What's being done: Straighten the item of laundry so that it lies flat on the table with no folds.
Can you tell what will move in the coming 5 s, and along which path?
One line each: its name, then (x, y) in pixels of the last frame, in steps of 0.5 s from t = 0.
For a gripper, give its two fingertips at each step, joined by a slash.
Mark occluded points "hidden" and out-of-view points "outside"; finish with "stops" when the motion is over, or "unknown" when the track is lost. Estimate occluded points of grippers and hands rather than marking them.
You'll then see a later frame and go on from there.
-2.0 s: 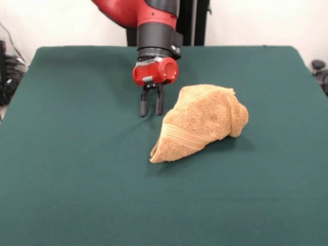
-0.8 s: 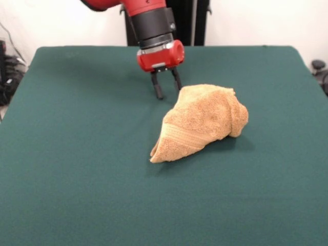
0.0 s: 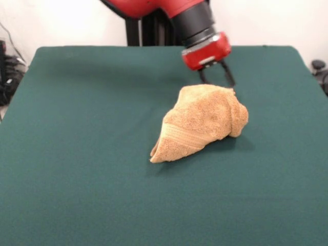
red and black robot gripper: (210, 92)/(232, 85) (251, 85)/(276, 75) (283, 78)/(311, 68) (280, 78)/(307, 66) (259, 77)/(284, 67) (250, 73)/(274, 64) (247, 71)/(271, 62) (240, 67)/(263, 60) (227, 68)/(251, 63) (211, 76)/(235, 72) (201, 82)/(225, 78)

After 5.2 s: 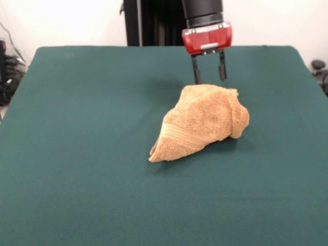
orange towel: (200, 120) (200, 120) (200, 121) (200, 121) (201, 122) (201, 123) (201, 125) stops
red and black robot gripper: (199, 84)/(223, 80) (196, 85)/(221, 81) (194, 86)/(219, 82) (193, 86)/(218, 83) (189, 87)/(215, 84) (188, 91)/(214, 88) (187, 95)/(213, 92) (186, 97)/(212, 93) (188, 101)/(214, 97) (191, 104)/(216, 100) (193, 106)/(215, 103)

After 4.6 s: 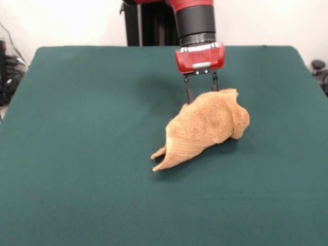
orange towel: (202, 127) (202, 127) (203, 127) (203, 127) (198, 117) (196, 113) (193, 108) (181, 99) (173, 92) (177, 99) (190, 115)
red and black robot gripper: (191, 105)/(217, 101) (193, 106)/(214, 103) (199, 106)/(207, 104) (196, 101)/(203, 100) (185, 79)/(193, 78) (181, 69)/(190, 69) (179, 62)/(188, 62) (157, 48)/(166, 48) (142, 35)/(151, 35) (144, 27)/(153, 29) (139, 19)/(148, 22)

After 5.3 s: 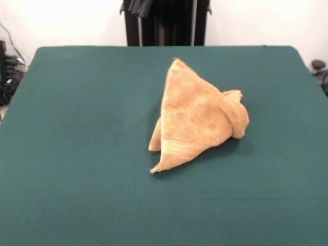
orange towel: (196, 118) (196, 118) (196, 118) (196, 118) (196, 118) (196, 118) (196, 118) (196, 118) (198, 119) (200, 122) (202, 122)
red and black robot gripper: (133, 13)/(142, 16) (114, 19)/(124, 23) (98, 49)/(108, 51) (116, 75)/(126, 76) (142, 88)/(151, 88) (155, 87)/(166, 87) (145, 86)/(172, 85) (144, 90)/(173, 88) (160, 100)/(187, 96) (178, 106)/(204, 100) (185, 106)/(211, 100)

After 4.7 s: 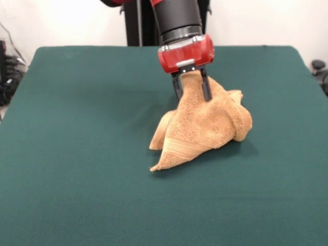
orange towel: (201, 122) (203, 121) (206, 119) (206, 119) (205, 118) (194, 94) (170, 71) (144, 60) (124, 48) (106, 39) (105, 36)
red and black robot gripper: (182, 107)/(209, 100) (187, 106)/(213, 99) (195, 100)/(223, 94) (200, 98)/(218, 94) (200, 95)/(213, 93) (190, 66)/(203, 67) (168, 34)/(182, 38) (143, 12)/(158, 14) (125, 0)/(141, 0) (112, 0)/(128, 0) (111, 0)/(127, 0)

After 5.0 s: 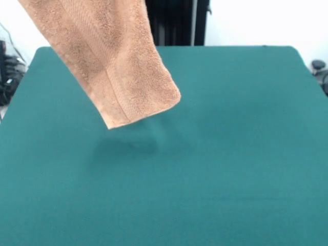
orange towel: (105, 36) (107, 41) (111, 49) (115, 67) (113, 70) (115, 66) (119, 61) (121, 58) (121, 57) (120, 61) (119, 65)
red and black robot gripper: (111, 0)/(127, 0) (114, 0)/(129, 0) (118, 1)/(133, 3) (127, 11)/(142, 16) (125, 14)/(140, 20) (127, 9)/(142, 15) (130, 3)/(145, 9) (133, 1)/(148, 5) (133, 0)/(148, 4) (131, 4)/(146, 9) (130, 8)/(145, 14)

